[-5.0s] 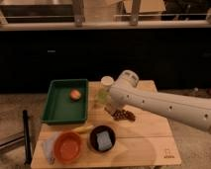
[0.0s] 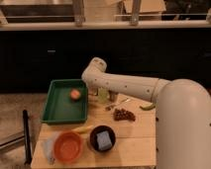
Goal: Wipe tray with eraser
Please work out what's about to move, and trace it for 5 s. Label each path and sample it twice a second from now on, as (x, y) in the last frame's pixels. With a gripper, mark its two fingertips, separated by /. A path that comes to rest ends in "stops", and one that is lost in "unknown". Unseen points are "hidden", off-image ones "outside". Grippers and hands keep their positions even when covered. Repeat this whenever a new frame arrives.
eraser block: (93, 91) (90, 92) (88, 93) (85, 94) (79, 101) (75, 106) (74, 109) (75, 111) (75, 110) (72, 112) (68, 113)
robot's right gripper: (93, 87)/(91, 87) (90, 86)/(88, 86) (88, 85)/(86, 85) (84, 90)/(82, 90) (77, 97)/(75, 97) (71, 102)/(69, 103) (71, 106)/(69, 107) (73, 108)/(71, 108) (74, 107)/(72, 107) (69, 106)/(67, 107) (66, 110)/(64, 111)

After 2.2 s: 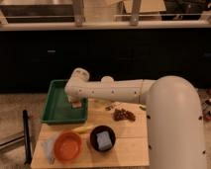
eraser block: (76, 104) (73, 108) (74, 110) (75, 111) (74, 111) (70, 112) (71, 113) (75, 111) (73, 108) (68, 110) (68, 113)
robot's right gripper: (74, 99)/(72, 100) (71, 104)/(69, 105) (72, 107)/(70, 108) (74, 108)/(72, 108) (72, 106)/(70, 107) (67, 107)/(65, 108) (68, 111)/(67, 112) (74, 109)/(72, 109) (71, 105)/(69, 106) (65, 106)/(63, 107) (65, 111)/(63, 112)

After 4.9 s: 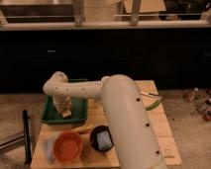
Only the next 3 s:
eraser block: (67, 114) (73, 112) (73, 108) (69, 109) (68, 114) (73, 113) (76, 108)
robot's right gripper: (64, 111)/(62, 111) (71, 110)/(70, 111) (72, 105)/(70, 105) (66, 106)/(65, 106) (64, 112)/(62, 113) (70, 111)/(69, 112) (73, 105)/(71, 106)

